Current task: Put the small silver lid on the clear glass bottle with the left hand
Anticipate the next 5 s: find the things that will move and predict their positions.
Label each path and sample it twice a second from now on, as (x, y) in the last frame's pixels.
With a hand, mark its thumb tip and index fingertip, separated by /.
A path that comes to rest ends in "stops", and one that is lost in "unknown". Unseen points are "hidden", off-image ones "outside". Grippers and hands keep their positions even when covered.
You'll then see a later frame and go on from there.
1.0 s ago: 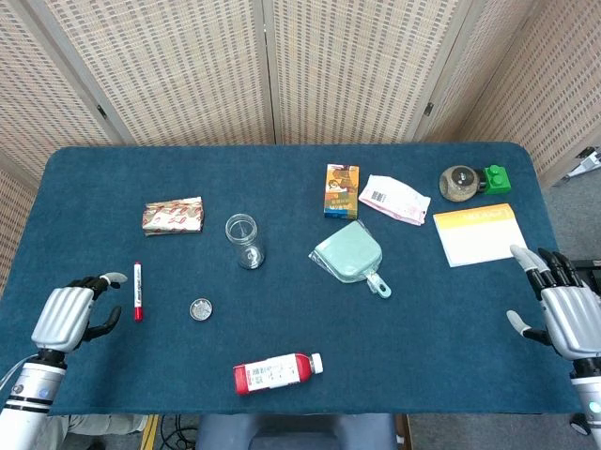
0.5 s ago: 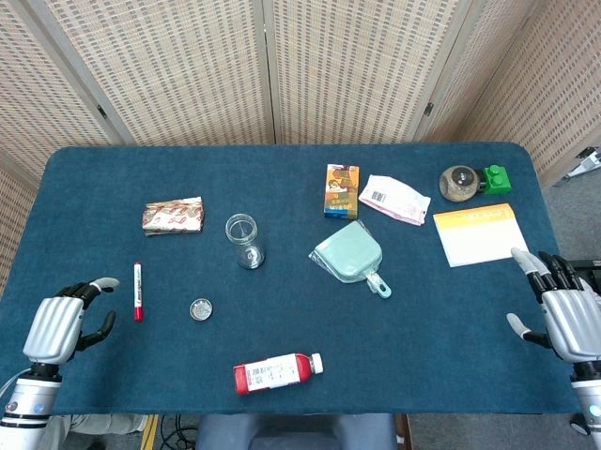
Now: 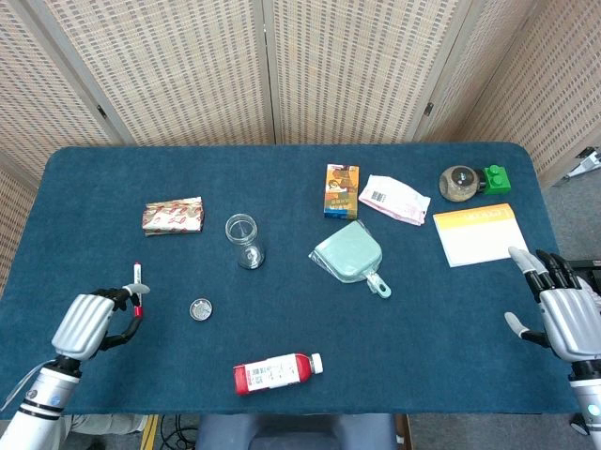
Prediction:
small silver lid: (201, 309) (201, 309) (201, 309) (201, 309) (199, 310) (196, 310) (193, 307) (201, 289) (220, 258) (238, 236) (238, 226)
left robot hand: (139, 318)/(148, 290) (189, 319)/(202, 300) (206, 321)/(218, 302) (204, 317)/(211, 304) (205, 312)/(206, 306) (202, 312)/(202, 305) (199, 308)/(198, 302) (206, 287)/(206, 282) (225, 256)/(225, 250) (241, 235)/(242, 229) (242, 223)/(243, 218)
right robot hand: (506, 314)/(510, 248) (510, 316)/(514, 249) (511, 317)/(515, 251) (515, 318)/(519, 252) (518, 319)/(523, 252) (519, 320)/(524, 252) (519, 319)/(524, 253) (518, 319)/(522, 252) (517, 319)/(521, 252) (518, 319)/(522, 253) (522, 321)/(525, 255)

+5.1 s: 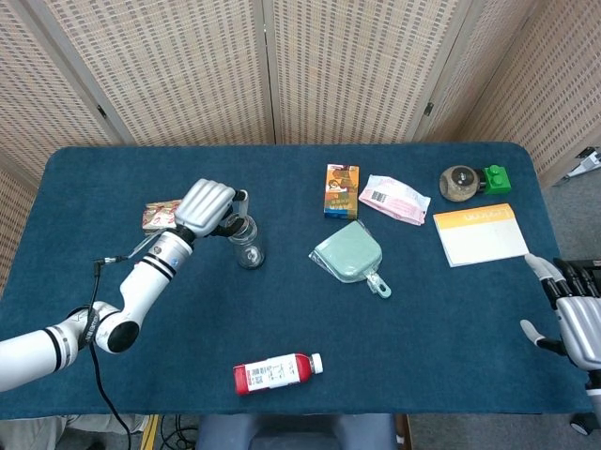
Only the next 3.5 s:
left robot hand: (241, 221)/(242, 216) (241, 221)/(241, 215) (240, 220)/(240, 215) (243, 221)/(244, 216) (243, 221)/(247, 213) (205, 227)/(212, 209) (142, 259)/(147, 236) (116, 286)/(120, 263)
right robot hand: (523, 322)/(526, 255) (525, 322)/(529, 255) (527, 323)/(532, 255) (530, 323)/(536, 256) (532, 323)/(538, 256) (535, 319)/(542, 251) (525, 317)/(529, 251) (516, 318)/(516, 253)

